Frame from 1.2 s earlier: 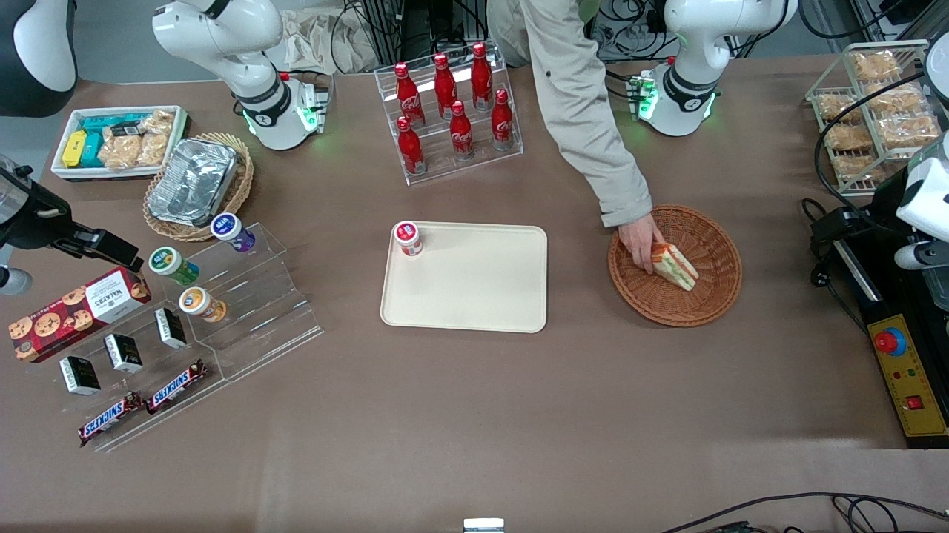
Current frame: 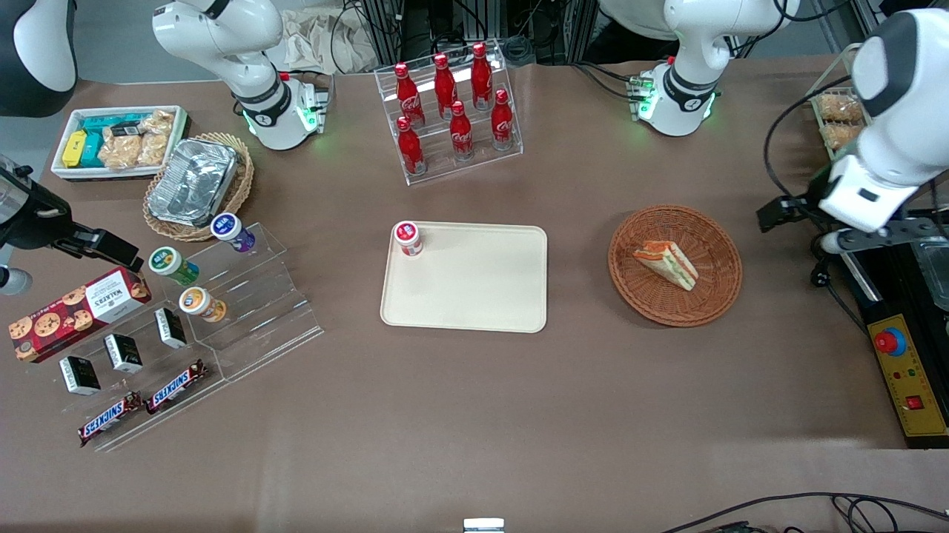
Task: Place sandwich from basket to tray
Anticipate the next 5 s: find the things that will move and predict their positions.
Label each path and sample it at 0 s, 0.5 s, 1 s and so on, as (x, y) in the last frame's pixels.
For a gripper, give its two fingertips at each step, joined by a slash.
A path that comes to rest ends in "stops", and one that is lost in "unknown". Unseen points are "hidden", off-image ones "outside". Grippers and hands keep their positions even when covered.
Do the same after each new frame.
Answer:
wrapped triangular sandwich: (667, 264) (667, 264) (667, 264) (667, 264) (667, 264) (666, 263) (692, 255) (726, 240) (742, 227) (622, 254) (546, 276)
gripper: (763, 229)/(814, 219) (701, 242)/(743, 227) (680, 268)/(709, 241) (663, 274)/(688, 244) (652, 276)/(674, 248) (656, 269)/(665, 258) (690, 255)/(698, 247) (739, 217)/(747, 213) (738, 204)/(748, 202) (619, 220)/(627, 221) (527, 256)/(534, 257)

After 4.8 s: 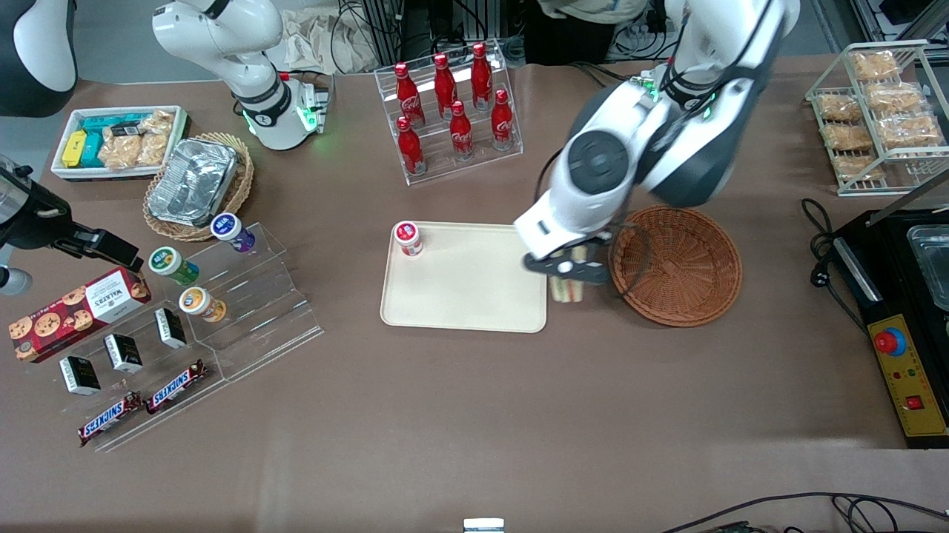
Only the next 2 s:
wrapped triangular sandwich: (566, 271) (525, 281) stops
gripper: (561, 243)/(569, 244) (519, 259)/(525, 260) (511, 264)/(530, 267) (530, 266)/(575, 270) (625, 254)/(678, 254)

